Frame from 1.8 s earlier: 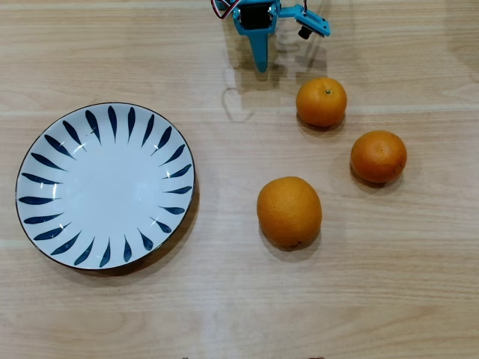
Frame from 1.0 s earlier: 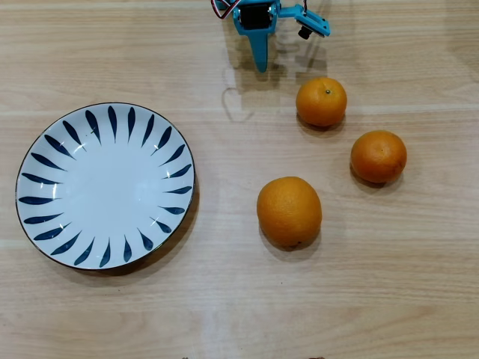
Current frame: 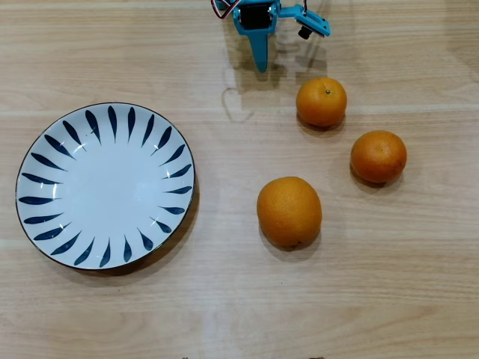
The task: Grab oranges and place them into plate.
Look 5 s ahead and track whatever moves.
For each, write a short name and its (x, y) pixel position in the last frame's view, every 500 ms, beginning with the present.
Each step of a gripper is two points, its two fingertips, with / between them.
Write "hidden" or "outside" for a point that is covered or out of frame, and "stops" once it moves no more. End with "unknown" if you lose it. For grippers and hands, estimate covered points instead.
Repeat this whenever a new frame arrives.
small orange with green stem: (321, 102) (321, 102) (321, 102) (321, 102) (321, 102) (321, 102) (321, 102) (321, 102) (321, 102) (321, 102) (310, 93)
gripper: (262, 72)/(262, 72) (260, 73)/(260, 73) (263, 51)/(263, 51) (285, 32)/(285, 32) (321, 61)/(321, 61) (331, 62)/(330, 65) (341, 57)/(337, 97) (347, 65)/(306, 90) (349, 93)/(306, 109) (337, 96)/(303, 107) (337, 98)/(306, 108)

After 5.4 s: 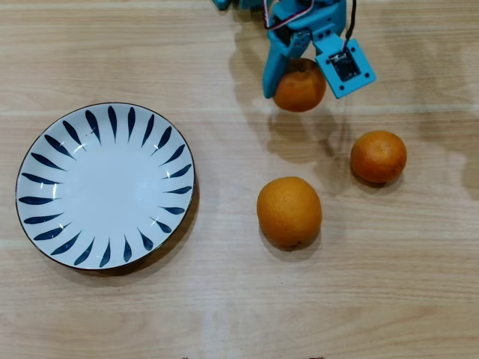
small orange with green stem: (299, 85) (185, 93) (110, 148) (101, 163) (106, 166) stops
large orange: (289, 212) (289, 212) (289, 212) (289, 212) (289, 212) (289, 212) (289, 212) (289, 212) (289, 212) (290, 211) (222, 164)
gripper: (315, 83)/(281, 94) (207, 96)/(168, 103) (127, 154)/(88, 159) (129, 153)/(66, 158) (201, 146)/(160, 152) (331, 164)/(266, 184) (322, 209)/(264, 226) (317, 210)/(262, 220) (320, 218)/(274, 227) (318, 207)/(276, 215) (269, 166)/(219, 176)

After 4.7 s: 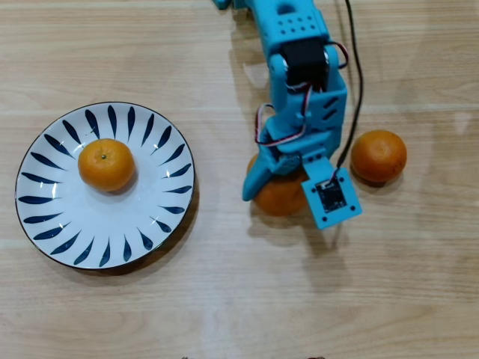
large orange: (278, 181) (173, 149) (141, 167) (120, 201) (68, 214) (52, 197) stops
gripper: (305, 185)/(261, 195) (207, 148)/(154, 156) (159, 182)/(111, 188) (168, 195)/(106, 203) (222, 160)/(147, 171) (363, 105)/(332, 117) (423, 98)/(395, 109) (417, 137)/(374, 152) (411, 151)/(359, 168) (408, 163)/(363, 177) (399, 164)/(366, 173)

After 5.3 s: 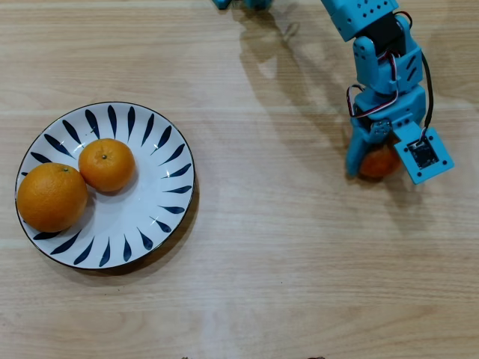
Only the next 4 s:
small darker orange: (375, 153) (287, 130) (202, 132) (151, 173) (150, 194) (151, 190) stops
gripper: (400, 161)/(366, 171) (340, 128)/(303, 143) (205, 135)/(162, 144) (174, 185)/(135, 192) (183, 188)/(131, 200) (217, 120)/(216, 120) (243, 93)/(243, 93) (251, 85)/(251, 85) (253, 82)/(253, 82)

